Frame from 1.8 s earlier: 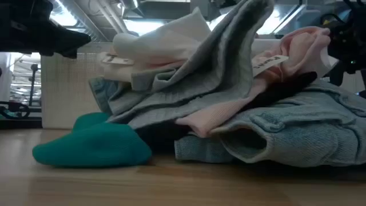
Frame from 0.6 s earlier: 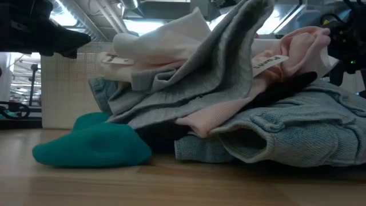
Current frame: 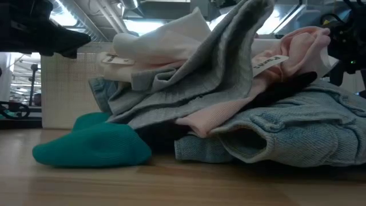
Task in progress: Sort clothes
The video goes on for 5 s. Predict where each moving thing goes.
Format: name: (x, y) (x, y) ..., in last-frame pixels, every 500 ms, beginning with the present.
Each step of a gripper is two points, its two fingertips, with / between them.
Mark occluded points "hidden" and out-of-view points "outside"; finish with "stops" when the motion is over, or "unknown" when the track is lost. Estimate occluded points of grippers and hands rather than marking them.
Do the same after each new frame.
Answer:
robot's left gripper: (91, 42)/(90, 42) (91, 42)/(90, 42) (91, 41)/(90, 41) (91, 39)/(90, 38) (97, 9)/(96, 7) (130, 20)/(129, 19) (154, 15)/(154, 14) (163, 16)/(162, 6) outside (177, 22)/(173, 11) (173, 50)/(171, 43)

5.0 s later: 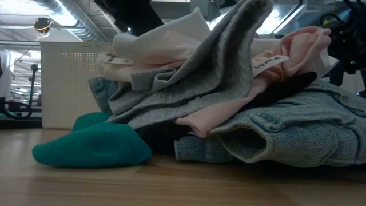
white garment: (183, 38) (183, 37) (183, 37) (182, 30) (176, 20) (158, 23) (139, 25) hidden hidden hidden hidden
robot's left gripper: (173, 50)/(171, 43) (183, 57)/(180, 53) (188, 48)/(187, 48) outside outside outside outside (140, 27)/(140, 27) (136, 61)/(136, 61) (134, 66)/(138, 67) (133, 54)/(137, 52)

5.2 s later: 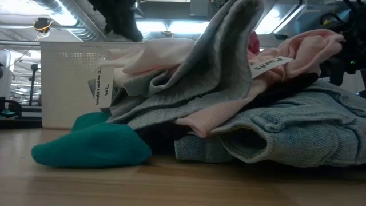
pale pink underwear: (149, 61) (149, 61) (149, 61) (148, 62) (146, 63) (128, 49) (145, 14) (156, 21) (135, 20) hidden hidden
gray pants: (196, 76) (196, 76) (196, 76) (196, 76) (196, 76) (192, 74) (189, 74) stops
robot's left gripper: (136, 39)/(140, 37) (146, 2)/outside (135, 26)/(131, 18) (130, 60)/(125, 56) (130, 58)/(129, 57) outside outside outside (129, 5)/(129, 5) (114, 31)/(114, 31) (114, 51)/(118, 53)

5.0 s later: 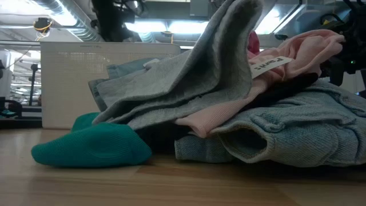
gray pants: (189, 74) (189, 74) (189, 74) (189, 74) (188, 75) (184, 75) (180, 57) (178, 23) (165, 14) (144, 29) hidden
robot's left gripper: (114, 51)/(118, 53) (133, 48)/(137, 49) (155, 10)/(155, 5) (145, 18)/(139, 7) (155, 68)/(149, 64) (164, 77)/(162, 76) (169, 52)/(169, 51) outside outside (135, 14)/(135, 14) (117, 46)/(117, 46)

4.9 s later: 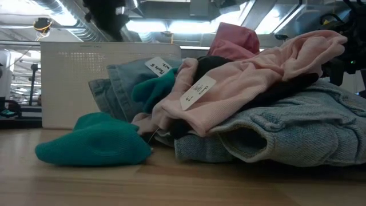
robot's left gripper: (118, 40)/(119, 40) (111, 66)/(112, 66) (108, 73)/(112, 76) (122, 61)/(126, 60) (147, 37)/(150, 32) (173, 32)/(174, 27) (190, 30)/(192, 25) (191, 29)/(194, 24) (190, 24)/(194, 21) (188, 27)/(192, 25) (185, 31)/(189, 29)

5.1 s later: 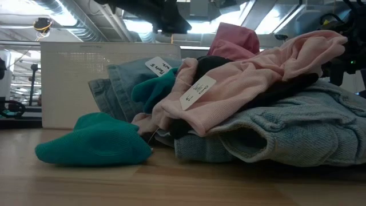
robot's left gripper: (185, 31)/(189, 29) (180, 45)/(183, 43) (193, 38)/(195, 33) (195, 31)/(199, 24) (197, 26)/(200, 19) (197, 26)/(200, 19) (197, 27)/(200, 20) (184, 51)/(187, 46) (191, 42)/(191, 38) (199, 22)/(197, 17) (208, 40)/(207, 35)

